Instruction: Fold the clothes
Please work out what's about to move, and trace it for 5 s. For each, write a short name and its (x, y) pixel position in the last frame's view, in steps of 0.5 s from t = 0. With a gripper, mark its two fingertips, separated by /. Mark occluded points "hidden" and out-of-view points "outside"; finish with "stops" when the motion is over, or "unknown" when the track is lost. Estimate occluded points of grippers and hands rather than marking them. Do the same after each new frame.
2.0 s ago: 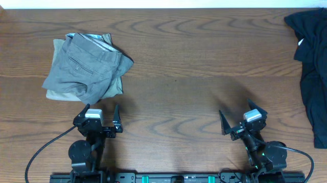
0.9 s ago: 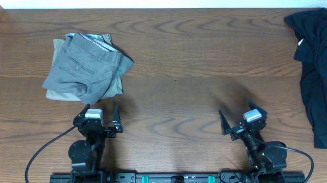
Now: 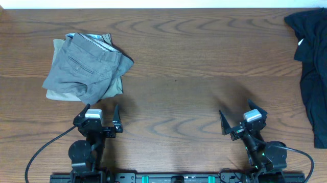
black garment: (317, 71) (317, 71) (317, 71) (317, 71) (317, 71) (317, 71) (317, 71) (316, 70) (309, 65) (295, 63) (296, 65)
white garment: hidden hidden hidden hidden hidden hidden hidden hidden (322, 100) (307, 87) (306, 89)
robot's left gripper: (91, 105)/(118, 106) (93, 106)/(118, 105) (89, 100)/(114, 96) (96, 78)/(120, 73) (108, 81)/(132, 79) (119, 83)/(142, 83) stops
robot's right gripper: (220, 110)/(246, 100) (221, 110)/(247, 100) (222, 99)/(247, 91) (207, 69)/(229, 66) (225, 53)/(247, 56) (298, 40)/(319, 53) (319, 62)/outside (326, 69)/outside outside (326, 44)/outside (305, 64)/(307, 65)

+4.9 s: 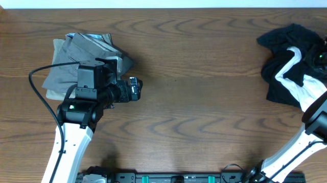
dark teal T-shirt: hidden hidden hidden hidden hidden hidden hidden (235, 41) (203, 62) (195, 55) (191, 54)
black garment: (294, 63) (304, 73) (311, 79) (311, 79) (310, 79) (310, 80) stops
white garment: (305, 87) (313, 95) (318, 99) (318, 99) (318, 99) (317, 98) (317, 98) (317, 98) (317, 98) (317, 98) hidden
robot's left gripper: (119, 84)/(142, 83) (119, 82)/(142, 82) (119, 82)/(142, 82) (119, 82)/(142, 82) (119, 82)/(142, 82) (119, 82)/(142, 82) (119, 82)/(142, 82) (114, 80)/(139, 81) (115, 82)/(140, 82) (143, 81)/(165, 85) (158, 77)/(179, 84)
robot's right gripper: (306, 59)/(310, 61) (325, 77)/(326, 77) outside outside outside outside outside outside (203, 34)/(203, 34) (199, 23)/(199, 23) (196, 18)/(196, 18)

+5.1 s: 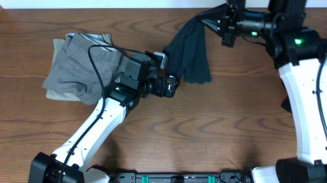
dark teal T-shirt: (190, 54) (193, 57) (202, 55) (191, 66) (190, 69) (172, 89) (170, 90) stops
robot's left gripper: (159, 75)/(180, 82) (177, 76)/(181, 77) (164, 70)/(166, 71) (155, 65)/(157, 65) (151, 70)/(151, 70) (143, 68)/(143, 68) stops
robot's right gripper: (197, 18)/(197, 18) (200, 20)/(200, 20) (231, 21)/(231, 21) (225, 37)/(225, 37) (221, 44)/(221, 44) (218, 44)/(233, 37) (196, 72)/(205, 70) (189, 76)/(195, 75) (197, 71)/(197, 71) (225, 37)/(230, 36) (191, 71)/(200, 69)

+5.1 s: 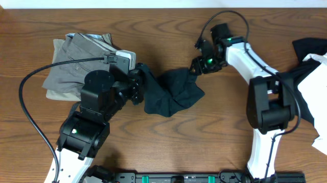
dark teal T-shirt: (169, 91) (172, 89) (184, 81) (197, 72) (202, 71) (203, 77) (200, 80) stops
robot's left gripper: (143, 68)/(144, 68) (143, 67)/(144, 68) (141, 67)/(142, 67) (141, 71)/(142, 71) (135, 76)/(136, 76) (142, 54)/(150, 56) (132, 69)/(151, 73) (150, 84)/(166, 88) (155, 91)/(168, 93) (153, 92)/(164, 94) (157, 94)/(158, 94)
robot's right gripper: (189, 73)/(198, 71) (191, 78)/(191, 78) (244, 35)/(244, 35) (254, 34)/(254, 34) (275, 29)/(275, 29) (255, 16)/(261, 16) (254, 41)/(267, 45) (237, 45)/(249, 48) stops

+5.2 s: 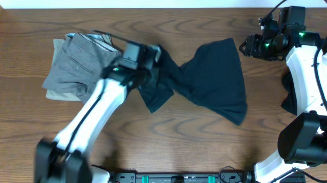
dark teal T-shirt: (197, 80) (190, 77) (190, 77) (191, 77) (191, 74) (194, 73) (211, 84) stops
robot's left gripper: (156, 71)/(157, 71) (148, 61)/(149, 61) (148, 60)/(149, 61) (148, 60)/(149, 61) (147, 62)/(147, 63) (132, 73)/(133, 74) (135, 80)/(136, 81) (147, 76)/(148, 76) (158, 82)/(158, 82) (156, 81)/(168, 84) (159, 84)/(172, 86)
robot's right gripper: (240, 48)/(252, 51) (221, 78)/(231, 81) (193, 114)/(203, 112) (204, 111)/(204, 111) (235, 63)/(235, 63) (282, 31)/(282, 31) (293, 37)/(293, 37) (287, 33)/(287, 33) (273, 33)/(273, 33) (273, 28)/(273, 28) (272, 27)/(272, 27)

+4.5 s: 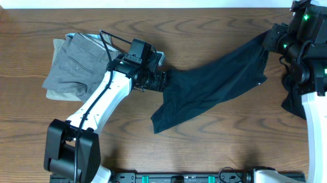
dark teal T-shirt: (212, 83) (212, 85) (212, 85) (212, 85) (212, 85) (212, 85) (211, 85) (206, 86) (201, 86) (195, 88) (188, 91)
robot's left gripper: (156, 81)/(168, 84) (159, 84)/(172, 86) (162, 85)/(174, 89) (169, 83)/(178, 87) (167, 82)/(175, 87) (170, 84)/(177, 89) (172, 79)/(172, 79) (145, 58)/(146, 59) (106, 69)/(107, 69) (97, 67)/(97, 67) (90, 70)/(91, 71)
robot's right gripper: (273, 28)/(273, 28) (272, 27)/(272, 27) (270, 27)/(270, 27) (270, 27)/(270, 27) (269, 27)/(269, 27) (268, 27)/(268, 27) (268, 27)/(268, 27) (279, 33)/(279, 33) (302, 35)/(302, 35) (315, 44)/(315, 44) (320, 46)/(320, 46)

